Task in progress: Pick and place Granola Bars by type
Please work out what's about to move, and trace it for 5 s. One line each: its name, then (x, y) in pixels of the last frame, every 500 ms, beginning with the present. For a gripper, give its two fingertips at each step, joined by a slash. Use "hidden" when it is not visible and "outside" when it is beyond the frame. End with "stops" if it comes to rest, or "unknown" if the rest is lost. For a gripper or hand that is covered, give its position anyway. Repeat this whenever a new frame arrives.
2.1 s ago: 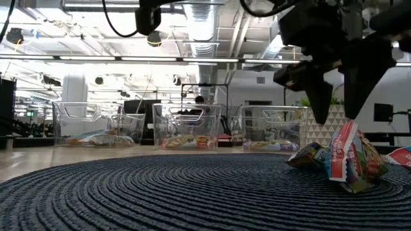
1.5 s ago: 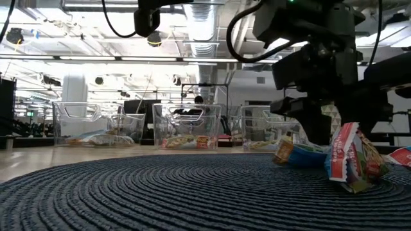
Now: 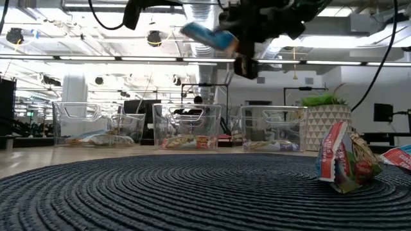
blue granola bar: (209, 37) (198, 19) (195, 12) (194, 8) (193, 8) (192, 4) (190, 1) (187, 1) (183, 14) (146, 28) (116, 39)
robot's left gripper: (184, 2)/outside (180, 11)/(185, 1) (177, 17)/(182, 8) (187, 1)/outside outside outside outside outside (195, 11)/(196, 8) (158, 30)/(159, 28) (115, 41)/(116, 40)
robot's right gripper: (213, 38)/(213, 42) (197, 17)/(197, 21) (190, 9)/(190, 12) (188, 6)/(188, 10) (188, 7)/(188, 10) (187, 2)/(187, 5) outside outside/(186, 2) (192, 6)/(192, 29) (201, 20)/(202, 45) (207, 30)/(209, 54)

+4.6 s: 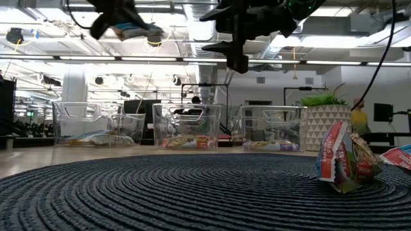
blue granola bar: (137, 31) (110, 41) (96, 57) (101, 84) (105, 107) (101, 118) (100, 120) (94, 128) (91, 132) stops
robot's left gripper: (148, 31)/(149, 29) (111, 44)/(112, 43) (106, 58)/(107, 58) (109, 91)/(109, 92) (114, 111)/(114, 111) (110, 122)/(110, 122) (108, 123)/(108, 123) (103, 122)/(103, 124) (119, 88)/(122, 86) (140, 37)/(141, 25) (126, 37)/(126, 23)
robot's right gripper: (203, 23)/(204, 48) (207, 32)/(210, 56) (208, 37)/(212, 60) (213, 47)/(218, 68) (216, 54)/(221, 73) (216, 55)/(221, 74) (216, 55)/(221, 74) (216, 55)/(221, 73) (216, 56)/(221, 73) (216, 56)/(221, 73) (219, 59)/(223, 75)

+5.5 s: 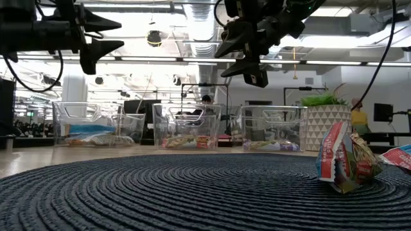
robot's left gripper: (124, 41)/(121, 25) (120, 43)/(118, 28) (117, 47)/(116, 32) (117, 53)/(116, 39) (115, 80)/(114, 68) stops
robot's right gripper: (218, 58)/(223, 75) (219, 58)/(224, 75) (219, 58)/(224, 75) (219, 57)/(224, 74) (225, 62)/(229, 78) (228, 53)/(231, 72) (269, 4)/(261, 35) (339, 41)/(313, 65) (376, 46)/(332, 58) (377, 104)/(330, 107) (383, 155)/(330, 151)

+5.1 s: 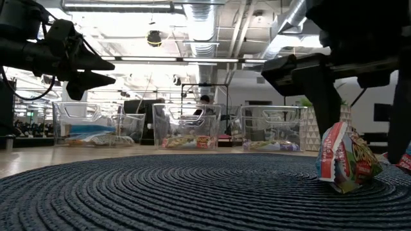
red and green granola bar: (347, 158) (338, 158) (338, 158) (276, 92) (225, 40) (212, 43) (200, 50) (193, 76) (194, 99) (193, 108) (190, 120)
robot's right gripper: (382, 157)/(329, 152) (368, 176)/(320, 168) (352, 174)/(334, 171) (292, 106)/(288, 106) (218, 41)/(217, 43) (206, 31)/(206, 32) (193, 50)/(194, 51) (190, 80)/(190, 80) (191, 102)/(192, 102) (190, 112)/(190, 112) (192, 113)/(193, 113)

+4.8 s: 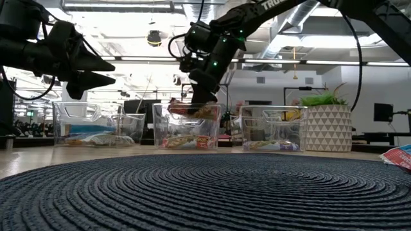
red and green granola bar: (194, 110) (185, 133) stops
robot's right gripper: (191, 113)/(192, 113) (193, 114)/(193, 114) (190, 111)/(193, 112) (188, 80)/(191, 82) (224, 68)/(224, 73) (324, 80)/(316, 87) outside/(410, 96) outside outside outside outside

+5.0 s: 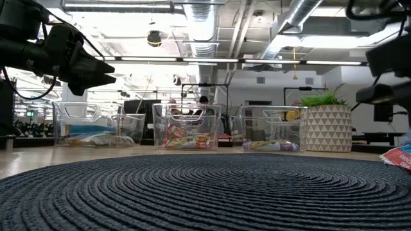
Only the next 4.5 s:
purple and green granola bar: (408, 138) (363, 40) hidden hidden (273, 19) (267, 35) (266, 46) (263, 78) (264, 94) (271, 107)
robot's right gripper: outside (373, 60)/(366, 66) outside outside (261, 19)/(261, 23) (261, 42)/(262, 45) (262, 52)/(263, 55) (263, 88)/(264, 89) (268, 104)/(268, 104) (274, 109)/(274, 109)

